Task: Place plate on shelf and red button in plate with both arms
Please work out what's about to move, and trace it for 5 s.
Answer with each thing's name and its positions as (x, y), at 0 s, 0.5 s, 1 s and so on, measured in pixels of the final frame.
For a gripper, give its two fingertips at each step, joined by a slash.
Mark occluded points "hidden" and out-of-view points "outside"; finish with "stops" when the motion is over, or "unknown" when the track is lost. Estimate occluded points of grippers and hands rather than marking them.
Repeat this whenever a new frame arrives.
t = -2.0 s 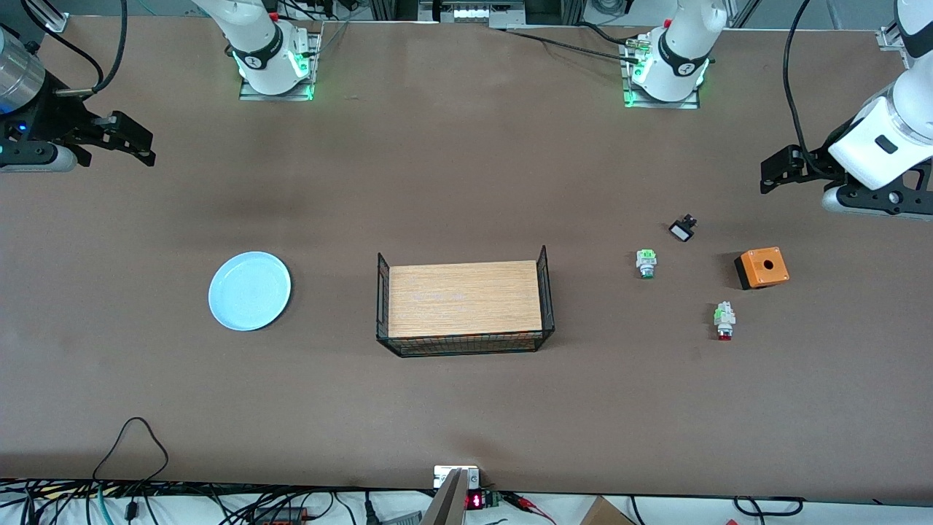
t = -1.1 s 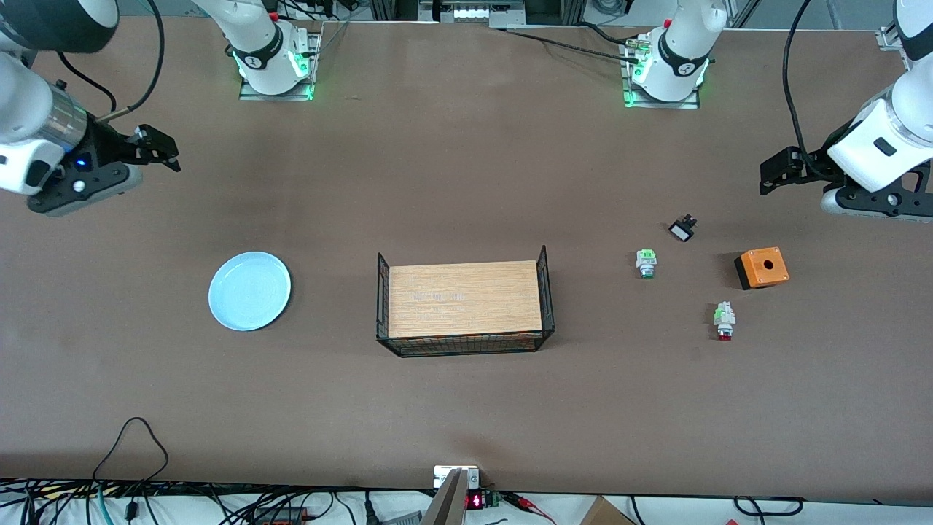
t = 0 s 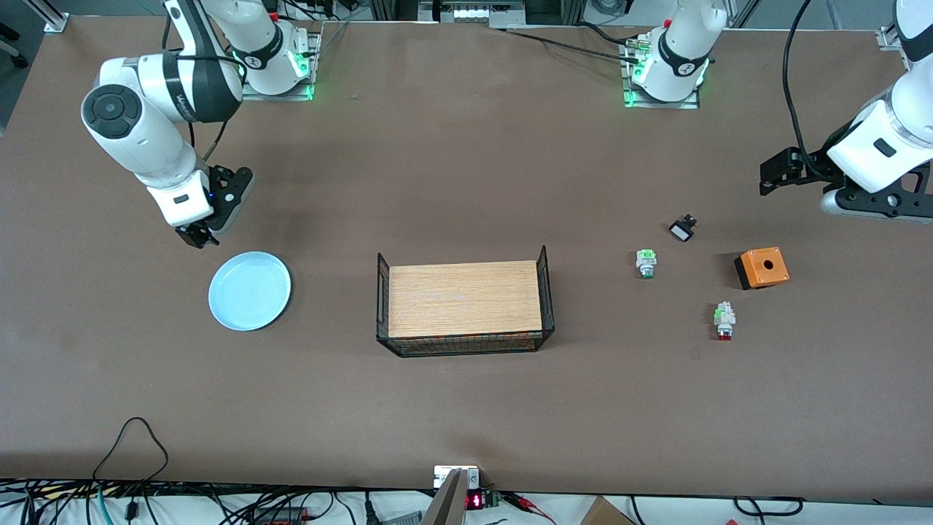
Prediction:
light blue plate: (249, 290) (249, 290) (249, 290) (249, 290) (248, 294) (245, 301) (244, 308) (240, 315) (255, 314) (298, 300) (367, 272)
robot's right gripper: (214, 242)/(236, 206) (228, 261)/(246, 226) (236, 273)/(252, 239) (244, 276)/(258, 246) (251, 273)/(258, 255) (253, 269)/(255, 263) (252, 269)/(253, 268) (246, 272)/(247, 271) (248, 271)/(248, 270) (297, 250)/(297, 249) (371, 220)/(371, 219)

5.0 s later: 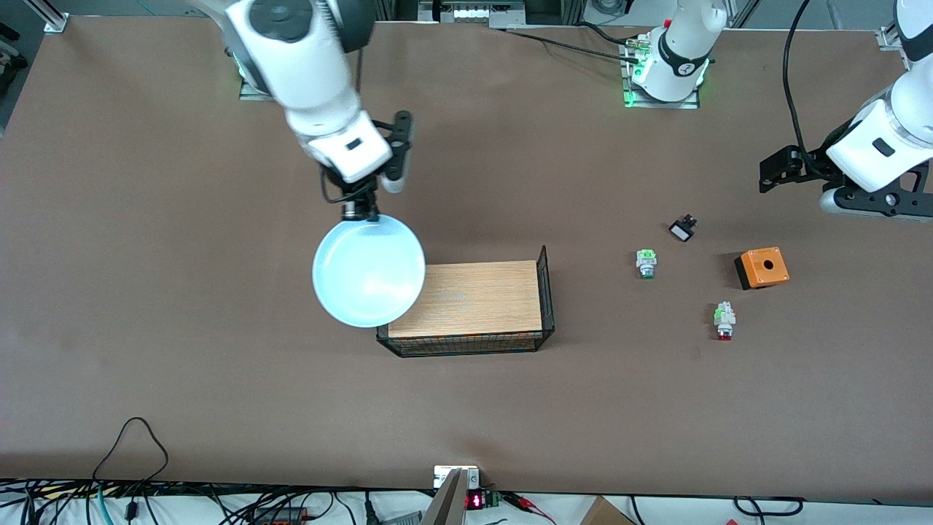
light blue plate: (369, 271) (424, 255) (437, 267) (447, 280) stops
red push button: (725, 321) (725, 321) (725, 321) (725, 321) (725, 321) (725, 321) (725, 321) (724, 320) (723, 318) (717, 304) (708, 281)
robot's left gripper: (762, 187)/(821, 193) (762, 187)/(821, 193) (764, 188)/(823, 193) (764, 184)/(822, 188) (763, 183)/(820, 185) (757, 224)/(809, 225) (723, 293)/(767, 296) (708, 320)/(746, 326) (715, 321)/(730, 324) (718, 313)/(732, 316) (712, 291)/(727, 295)
robot's right gripper: (373, 220)/(373, 218) (430, 207)/(430, 207) (455, 225)/(455, 224) (458, 239)/(458, 238) (460, 242)/(463, 234) (454, 239)/(470, 208) (354, 234)/(393, 200) (219, 254)/(273, 228) (135, 234)/(193, 223) (117, 215)/(174, 212) (100, 189)/(155, 188)

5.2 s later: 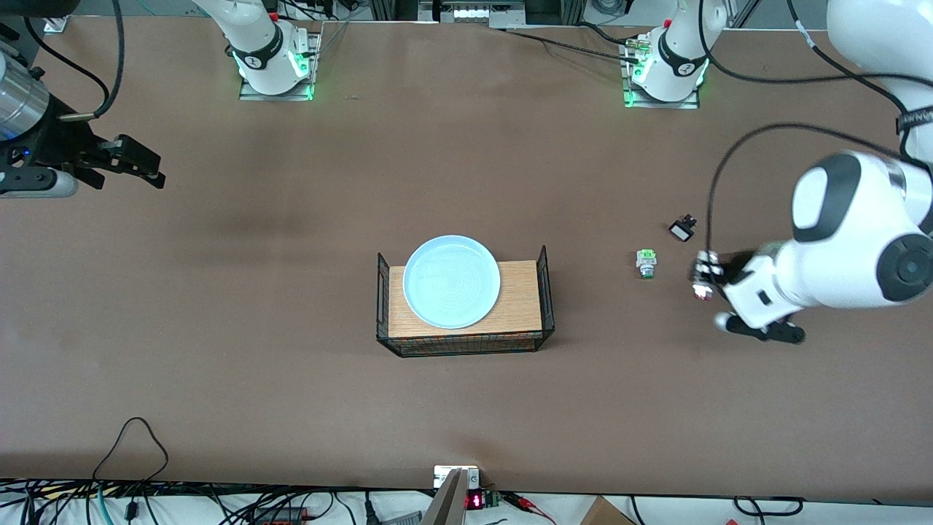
red push button: (706, 274) hidden hidden hidden hidden hidden hidden (464, 277) stops
robot's left gripper: (692, 275)/(708, 278) (593, 217)/(611, 221) (488, 241)/(506, 246) (463, 253)/(480, 256) (448, 265)/(464, 267) (453, 274)/(469, 275) (449, 274)/(475, 276) (445, 259)/(494, 263) (532, 211)/(587, 213) (654, 227)/(713, 233) (731, 209)/(792, 221)

